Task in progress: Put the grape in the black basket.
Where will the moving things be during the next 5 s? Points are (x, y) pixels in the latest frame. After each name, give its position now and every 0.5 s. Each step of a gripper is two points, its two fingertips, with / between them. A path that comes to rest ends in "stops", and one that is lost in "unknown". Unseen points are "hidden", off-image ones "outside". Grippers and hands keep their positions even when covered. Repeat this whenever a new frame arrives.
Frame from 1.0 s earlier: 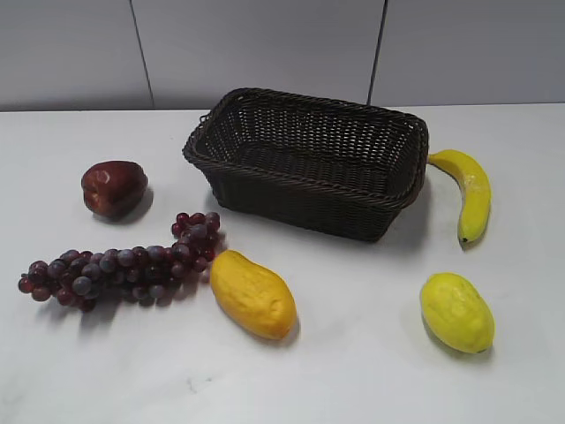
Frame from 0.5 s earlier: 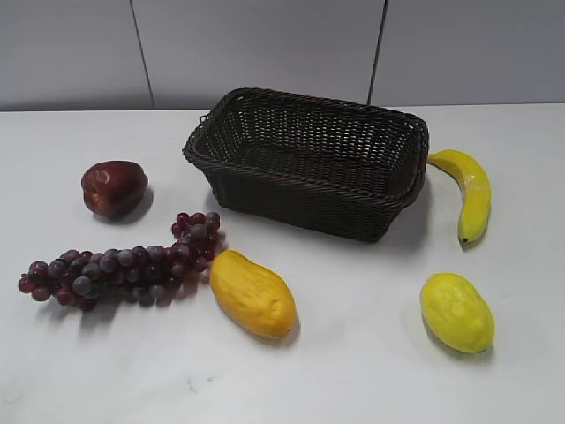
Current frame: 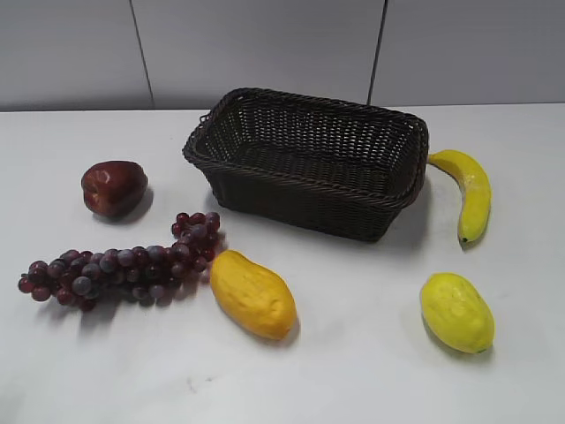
bunch of purple grapes: (124, 267) (124, 267) (124, 267) (125, 264) (159, 160) (194, 57) (236, 40) (273, 121) (284, 165) stops
robot's left gripper: outside outside (98, 226)/(103, 273) (119, 270)/(122, 305) (103, 224)/(104, 232) outside outside (255, 72)/(274, 96) outside/(221, 29) outside/(9, 103) outside

